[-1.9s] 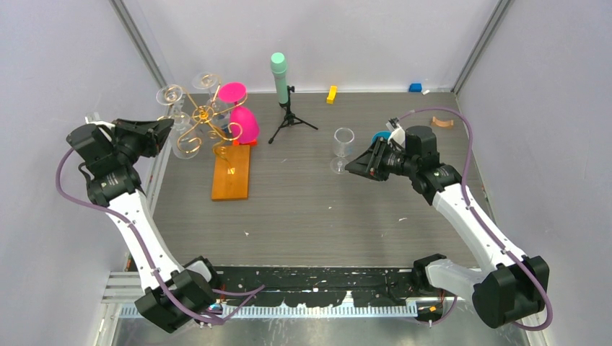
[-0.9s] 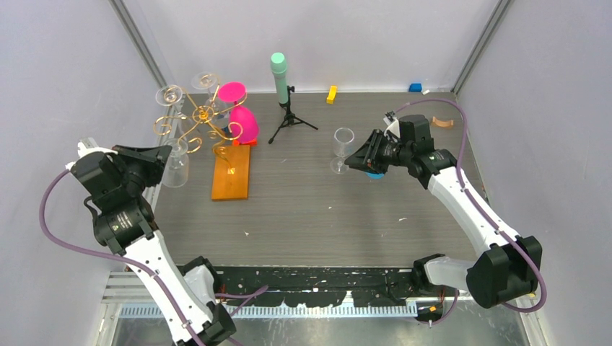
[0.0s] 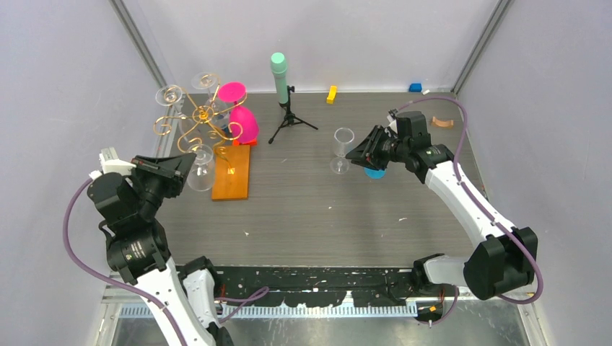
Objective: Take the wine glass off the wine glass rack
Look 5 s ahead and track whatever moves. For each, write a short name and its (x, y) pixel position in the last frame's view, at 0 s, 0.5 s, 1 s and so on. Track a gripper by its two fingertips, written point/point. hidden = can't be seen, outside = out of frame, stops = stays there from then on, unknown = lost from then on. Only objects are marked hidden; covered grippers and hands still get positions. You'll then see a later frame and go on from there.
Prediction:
clear wine glass: (201, 169) (213, 159) (226, 149) (254, 144) (284, 136) (300, 129) (311, 126) (314, 128) (315, 132) (325, 125) (375, 119)
robot's left gripper: (192, 154)/(192, 153) (204, 149)/(204, 148) (212, 135)/(212, 133) (229, 127)/(228, 125) (277, 125)/(277, 123) (287, 111)/(286, 109) (294, 112)/(294, 110) (289, 112)/(288, 110) (285, 113)/(282, 110) (276, 133)/(266, 118) (254, 146)/(264, 144)
robot's right gripper: (348, 156)/(352, 160) (326, 154)/(336, 163) (298, 156)/(303, 164) (297, 145)/(299, 154) (310, 139)/(312, 149) (330, 142)/(333, 153) (326, 137)/(322, 144) (323, 140)/(319, 141) (324, 135)/(323, 134) (324, 133)/(324, 133) (362, 109)/(364, 109)

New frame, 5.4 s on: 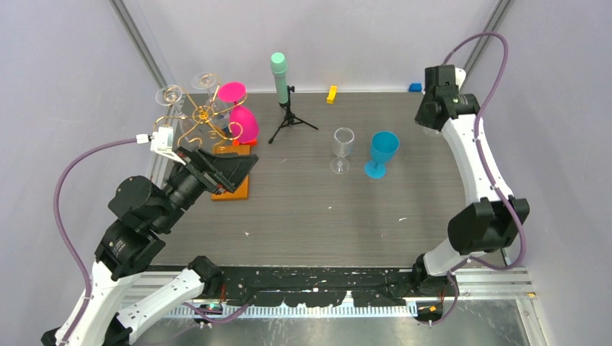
clear wine glass: (432, 121) (426, 142) (417, 161) (413, 164) stops
robot's left gripper: (239, 153)/(258, 153) (233, 155)/(254, 157) (225, 157)/(246, 158) (224, 153)/(246, 153) (205, 133)/(233, 123) (199, 99)/(220, 77) (214, 97)/(222, 85) (216, 102)/(223, 90) (224, 99)/(227, 92) (227, 91)/(228, 90) (233, 87)/(233, 86)
robot's right gripper: (425, 122)/(427, 123) (417, 150)/(419, 151) (408, 159)/(410, 160) (403, 152)/(410, 155) (415, 130)/(423, 134) (412, 133)/(420, 137) (407, 136)/(415, 141) stops

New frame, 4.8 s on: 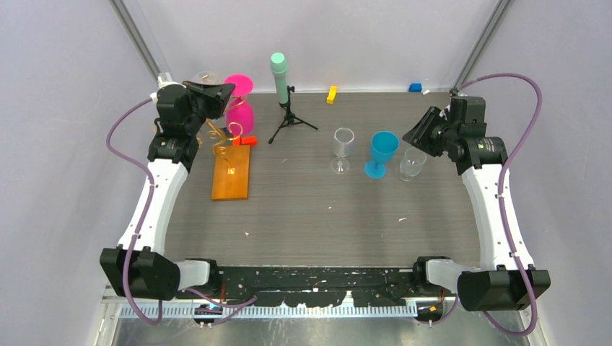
pink wine glass: (239, 107) (243, 113) (236, 112) (233, 110) (231, 98) (246, 82) (249, 76) (266, 91) (293, 141) (299, 141) (311, 142)
robot's left gripper: (231, 86)/(231, 86) (234, 92)/(234, 92) (225, 92)/(226, 91) (219, 90)/(219, 90) (216, 80)/(216, 79) (230, 64)/(230, 63) (230, 58)/(229, 57) (239, 75)/(239, 75) (263, 126)/(262, 126) (260, 124)/(260, 123) (275, 129)/(260, 115)
robot's right gripper: (405, 137)/(414, 142) (405, 138)/(413, 143) (405, 139)/(413, 144) (405, 139)/(413, 144) (405, 140)/(413, 145) (400, 138)/(413, 146) (389, 136)/(405, 146) (355, 139)/(367, 145) (330, 147)/(331, 146) (320, 147)/(316, 147) (331, 147)/(331, 147)

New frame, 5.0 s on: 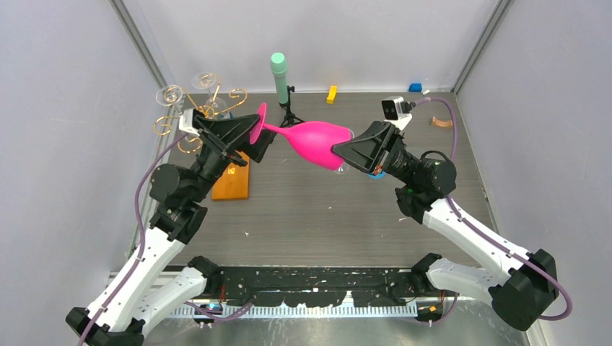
pink wine glass: (307, 140) (350, 164) (394, 188) (413, 192) stops
robot's left gripper: (274, 128)/(259, 115) (245, 161)/(249, 153) (237, 177)/(258, 172) (240, 172)/(264, 168) (230, 163)/(256, 158) (207, 125)/(239, 116) (189, 96)/(209, 80) (189, 87)/(198, 74) (194, 89)/(201, 77) (199, 78)/(200, 76) (200, 77)/(200, 75)
robot's right gripper: (332, 148)/(332, 148) (336, 145)/(336, 145) (384, 185)/(384, 185) (406, 186)/(406, 186) (404, 186)/(408, 187) (402, 172)/(416, 175) (404, 166)/(417, 170) (397, 167)/(409, 170) stops

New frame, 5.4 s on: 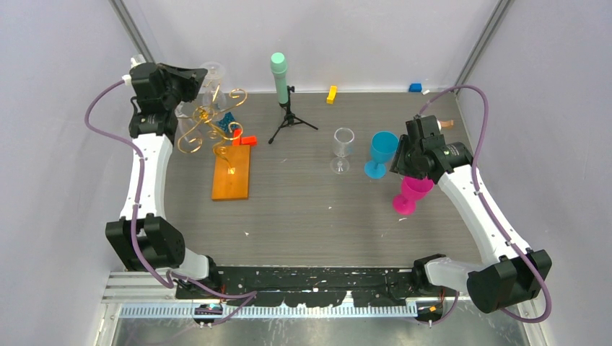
clear wine glass: (215, 93) (215, 94) (207, 92) (202, 87) (211, 69) (236, 59) (248, 71) (278, 116) (309, 161) (319, 173) (325, 179)
robot's left gripper: (204, 72)/(205, 71) (204, 76)/(204, 74) (191, 74)/(192, 72) (188, 71)/(188, 70) (192, 52)/(192, 51) (223, 39)/(223, 38) (235, 57)/(235, 56) (266, 103)/(266, 102) (296, 145)/(296, 144) (312, 156)/(311, 155) (310, 156)/(309, 155)
robot's right gripper: (394, 169)/(405, 172) (393, 169)/(405, 173) (386, 168)/(410, 175) (386, 167)/(410, 175) (386, 167)/(410, 175) (385, 167)/(408, 174) (376, 164)/(395, 169) (358, 151)/(369, 152) (319, 172)/(324, 156) (313, 181)/(315, 164) (313, 173)/(314, 169)

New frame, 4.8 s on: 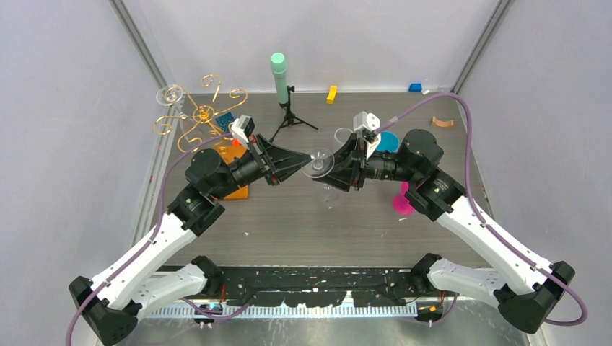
clear wine glass: (325, 179) (323, 178) (336, 158) (347, 142) (345, 143) (344, 145) (342, 143) (335, 139) (325, 141) (349, 168) (367, 186)
robot's left gripper: (309, 156)/(309, 155) (309, 156)/(307, 149) (301, 166)/(300, 152) (316, 168)/(313, 154) (324, 160)/(318, 152) (324, 155)/(321, 149) (323, 149)/(322, 148) (321, 142)/(321, 142) (314, 142)/(316, 142) (343, 172)/(345, 174) (370, 191)/(373, 192)
robot's right gripper: (313, 176)/(314, 167) (312, 166)/(312, 164) (334, 135)/(335, 134) (368, 114)/(368, 115) (363, 119)/(363, 120) (362, 121)/(362, 122) (362, 125)/(362, 125) (357, 130)/(358, 134) (373, 140)/(379, 144) (413, 159)/(426, 166) (440, 179)/(455, 187)

